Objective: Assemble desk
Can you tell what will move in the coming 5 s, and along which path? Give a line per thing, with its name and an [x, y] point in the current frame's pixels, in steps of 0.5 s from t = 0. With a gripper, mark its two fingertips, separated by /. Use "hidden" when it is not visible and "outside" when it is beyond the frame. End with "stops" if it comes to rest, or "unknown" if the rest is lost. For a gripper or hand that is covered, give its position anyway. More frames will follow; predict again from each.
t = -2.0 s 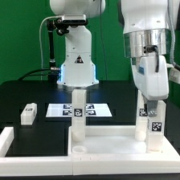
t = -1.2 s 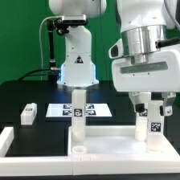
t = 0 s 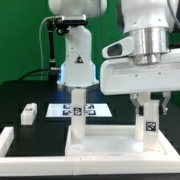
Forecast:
gripper: [145, 114]/[159, 114] [143, 114]/[155, 116] [147, 114]/[154, 117] [151, 114]/[152, 118] [143, 111]/[160, 117] [137, 113]/[164, 115] [143, 117]/[176, 117] [147, 119]/[177, 119] [149, 120]/[164, 121] [149, 119]/[156, 122] [149, 118]/[156, 122]

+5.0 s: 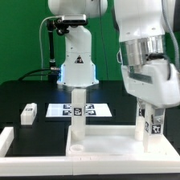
white desk leg: [154, 128] [154, 128] [154, 128] [152, 128] [151, 128] [152, 128] [155, 129] [152, 128] [149, 127] stops
white desk top: [115, 142] [115, 142] [115, 142] [114, 141] [113, 140] [113, 139] [114, 138] [112, 138] [111, 140] stops
gripper: [149, 118]/[156, 122] [147, 118]/[176, 119] [138, 119]/[170, 116] [141, 120]/[162, 118] [145, 118]/[159, 119] [151, 118]/[158, 124] [159, 118]/[160, 125] [158, 117]/[157, 126] [147, 85]/[150, 92] [145, 84]/[148, 91] [112, 71]/[120, 73]

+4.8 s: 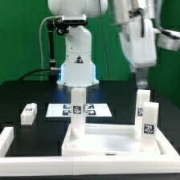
white desk leg: [29, 114] [29, 114] [29, 114] [29, 114] [29, 114] [29, 114] [29, 114] [29, 114] [29, 114] [28, 114] [28, 109]
gripper: [134, 79]/[139, 85] [94, 69]/[104, 71] [81, 77]/[100, 76] [38, 90]/[62, 88] [28, 97]/[54, 95] [7, 102]/[32, 100] [6, 109]/[29, 107] [8, 112]/[31, 110] [14, 118]/[36, 117] [18, 118]/[33, 117] [20, 118]/[30, 117]

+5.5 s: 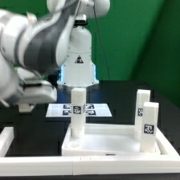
white desk leg: [28, 102] [23, 90] [14, 83] [24, 86] [44, 88] [53, 91] [63, 93] [68, 100] [74, 111] [73, 117] [75, 120]
gripper: [19, 103]/[29, 103] [13, 90]/[25, 90] [4, 74]/[17, 73] [15, 72]/[29, 72] [60, 66]/[75, 66] [56, 69]/[71, 69] [58, 72]/[72, 72] [59, 73]/[73, 74] [68, 87]/[82, 87] [68, 94]/[82, 95] [71, 98]/[85, 99]

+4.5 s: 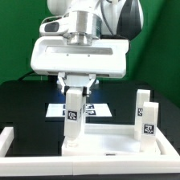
white desk leg: [149, 127] [149, 127] [147, 127] [146, 127] [146, 127] [146, 127] [146, 127] [147, 127] [148, 127] [151, 126] [154, 125]
white desk leg: [73, 117] [75, 120] [74, 122] [72, 122] [71, 122] [71, 122] [72, 122] [73, 123] [74, 123] [76, 124] [79, 126]
gripper: [68, 94]/[82, 95] [71, 98]/[85, 99] [69, 102]/[83, 103] [63, 102]/[88, 104] [60, 101]/[91, 104] [58, 100]/[88, 102] [57, 105]/[86, 105] [56, 107]/[87, 107] [65, 106]/[77, 108] [67, 106]/[74, 110] [76, 108]/[75, 113]

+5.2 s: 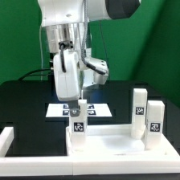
gripper: [76, 108]/[75, 114] [71, 107]/[86, 116] [67, 109]/[96, 112] [70, 111]/[90, 112] [74, 111]/[85, 113] [82, 111]/[84, 115] [82, 111]/[82, 116] [72, 112]/[90, 117] [68, 114]/[98, 116] [76, 114]/[89, 116] [78, 114]/[84, 117]

